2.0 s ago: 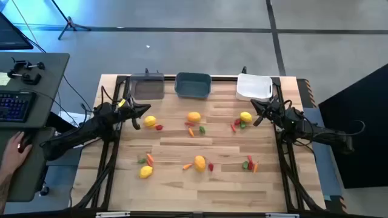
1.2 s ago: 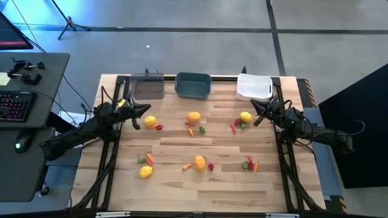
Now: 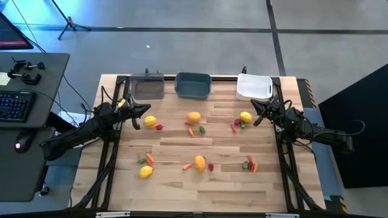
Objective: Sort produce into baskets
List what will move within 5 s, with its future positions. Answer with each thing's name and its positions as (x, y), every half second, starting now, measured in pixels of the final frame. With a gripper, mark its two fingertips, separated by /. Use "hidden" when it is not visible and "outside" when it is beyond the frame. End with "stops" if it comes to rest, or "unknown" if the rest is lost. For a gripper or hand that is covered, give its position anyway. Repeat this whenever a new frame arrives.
robot's right gripper: (251, 100)/(251, 100) (251, 100)/(251, 100) (252, 98)/(252, 98) (249, 98)/(251, 96) (235, 111)/(239, 106) (234, 123)/(238, 116) (238, 125)/(236, 118) (237, 125)/(235, 120) (233, 123)/(233, 121) (244, 97)/(244, 95) (247, 85)/(248, 85)

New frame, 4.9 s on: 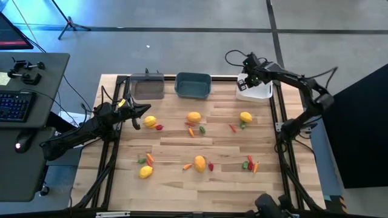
robot's right gripper: (248, 84)/(249, 84) (245, 87)/(248, 86) (241, 94)/(247, 89) (242, 137)/(247, 131) (239, 162)/(245, 153) (244, 171)/(248, 160) (244, 170)/(246, 161) (245, 170)/(246, 165) (237, 141)/(239, 137) (247, 94)/(251, 91) (247, 87)/(251, 85)

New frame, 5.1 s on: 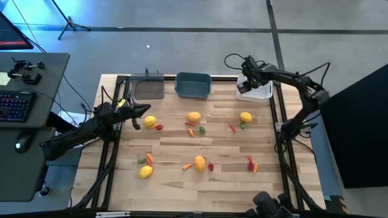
robot's right gripper: (247, 88)/(252, 86) (247, 88)/(254, 84) (242, 89)/(244, 88) (221, 118)/(222, 117) (220, 154)/(227, 151) (213, 163)/(221, 161) (211, 169)/(218, 166) (211, 168)/(219, 164) (209, 168)/(214, 165) (215, 162)/(216, 161) (233, 115)/(233, 114)

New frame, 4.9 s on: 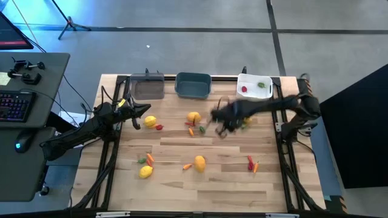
robot's left gripper: (151, 106)/(151, 106) (151, 105)/(151, 106) (150, 105)/(150, 105) (150, 105)/(151, 105) (150, 105)/(150, 105) (150, 104)/(150, 104) (148, 101)/(148, 101) (149, 104)/(149, 105) (157, 115)/(157, 115) (148, 137)/(148, 138) (139, 154)/(140, 160)
robot's right gripper: (230, 127)/(231, 126) (247, 85)/(248, 85) (250, 84)/(251, 83) (249, 86)/(252, 84) (250, 82)/(253, 80) (232, 78)/(232, 78) (210, 90)/(210, 90) (206, 98)/(206, 98) (205, 99)/(205, 99) stops

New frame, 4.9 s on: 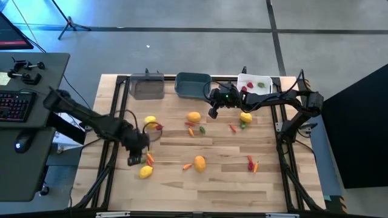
green strawberry: (142, 161) hidden hidden (171, 133) (182, 116) (192, 102) (195, 99) (196, 97) hidden hidden hidden
robot's left gripper: (141, 152)/(141, 157) (139, 159)/(140, 165) (138, 161)/(138, 163) (154, 146)/(154, 146) (186, 115)/(186, 115) (194, 105)/(194, 105) (197, 102)/(197, 102) (198, 98)/(198, 100) (196, 101)/(196, 105) (192, 102)/(192, 102) (190, 100)/(190, 100)
robot's right gripper: (204, 100)/(204, 100) (204, 100)/(204, 100) (205, 101)/(205, 101) (202, 104)/(202, 104) (195, 108)/(196, 102) (193, 102)/(195, 95) (193, 100)/(195, 95) (196, 92)/(196, 91) (217, 76)/(218, 76) (248, 82)/(249, 82) (245, 84)/(247, 84)

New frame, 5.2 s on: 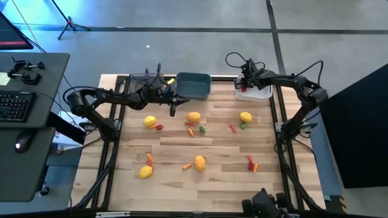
robot's right gripper: (244, 83)/(248, 83) (242, 87)/(249, 85) (239, 128)/(246, 126) (248, 159)/(256, 160) (246, 165)/(254, 164) (246, 166)/(250, 166) (247, 166)/(251, 165) (242, 161)/(243, 161) (244, 110)/(244, 110) (248, 85)/(248, 85) (249, 86)/(253, 84)

